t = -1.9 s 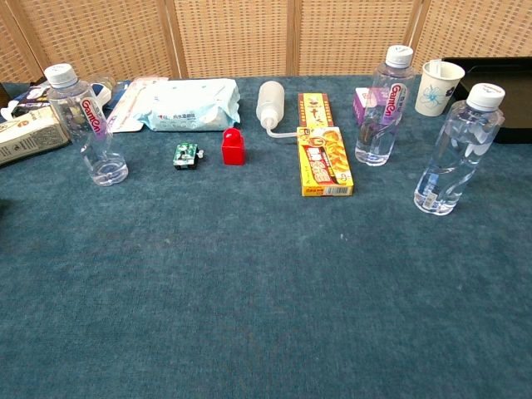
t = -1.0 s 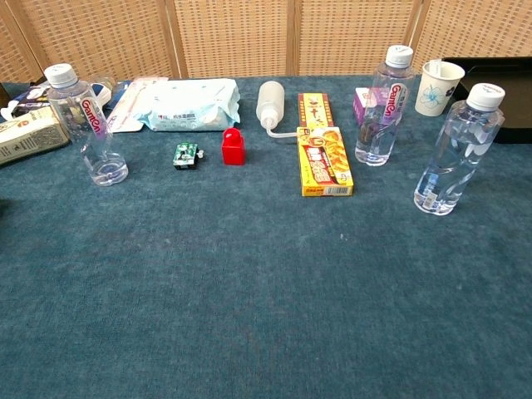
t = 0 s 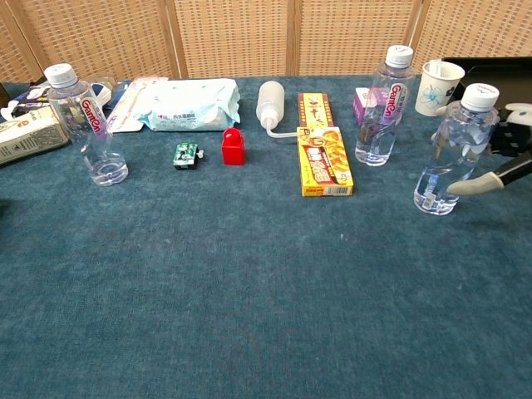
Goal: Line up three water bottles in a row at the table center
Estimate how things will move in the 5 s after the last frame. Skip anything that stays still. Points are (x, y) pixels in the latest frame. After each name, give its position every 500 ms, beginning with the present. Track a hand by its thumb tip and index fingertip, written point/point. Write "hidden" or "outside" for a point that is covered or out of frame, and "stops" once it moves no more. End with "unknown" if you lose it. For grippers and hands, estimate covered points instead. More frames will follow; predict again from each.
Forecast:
clear water bottle with white cap: (455, 152) (471, 165) (442, 152) (349, 148) (275, 151) (245, 160) (250, 167) (263, 169) stops
right robot hand: (448, 190)/(437, 111) (439, 182)/(431, 147) (408, 175)/(401, 139) (317, 176)/(311, 138) (244, 180)/(241, 141) (217, 186)/(214, 146) (223, 191)/(212, 132) (246, 164)/(233, 77) (352, 89)/(358, 41) (421, 73)/(429, 33) (405, 120)/(404, 67)

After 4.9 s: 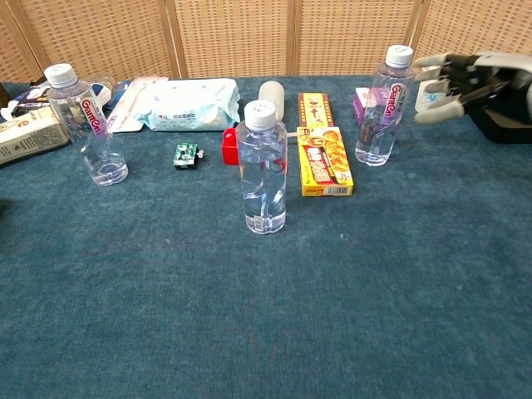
clear Ganten water bottle: (384, 108) (376, 106) (385, 106) (400, 83) (402, 99) (383, 139) (378, 154) (377, 156) (370, 156) (360, 162) (355, 165)
right robot hand: (416, 119)/(414, 63) (361, 126)/(362, 83) (366, 114)/(372, 84) (377, 88)/(383, 65) (378, 113)/(375, 89) (361, 160)/(355, 131) (355, 174)/(351, 142) (354, 174)/(351, 144) (348, 173)/(335, 128) (349, 171)/(328, 114) (363, 163)/(341, 84)

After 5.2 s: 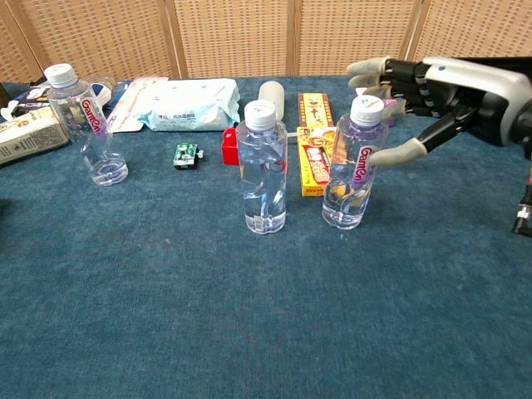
empty Ganten water bottle: (86, 126) (86, 126) (86, 126) (86, 126) (86, 126) (86, 126) (86, 126) (86, 120) (94, 110) (139, 132) (173, 153)
left robot hand: outside outside outside outside (12, 146)/(24, 57) (68, 156)/(74, 76) (93, 145)/(92, 77) (95, 139)/(97, 90) (101, 134)/(117, 95) (141, 157)/(164, 113) (173, 178)/(198, 132)
right robot hand: (369, 160)/(347, 69) (465, 105)/(439, 3) outside outside outside outside outside outside outside outside outside

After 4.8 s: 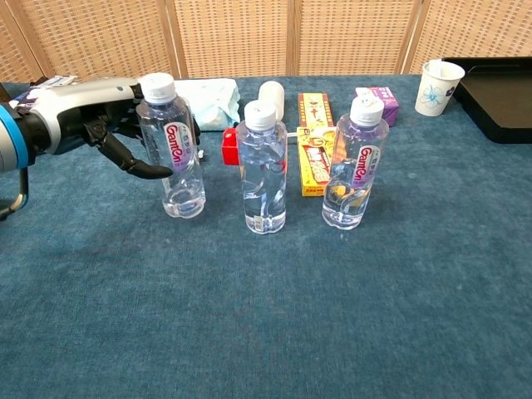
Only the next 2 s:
empty Ganten water bottle: (171, 147) (176, 161) (181, 171) stops
left robot hand: (171, 173)/(196, 126) (176, 185)/(200, 140) (182, 195)/(204, 150) (177, 198)/(205, 127) (99, 184)/(138, 89)

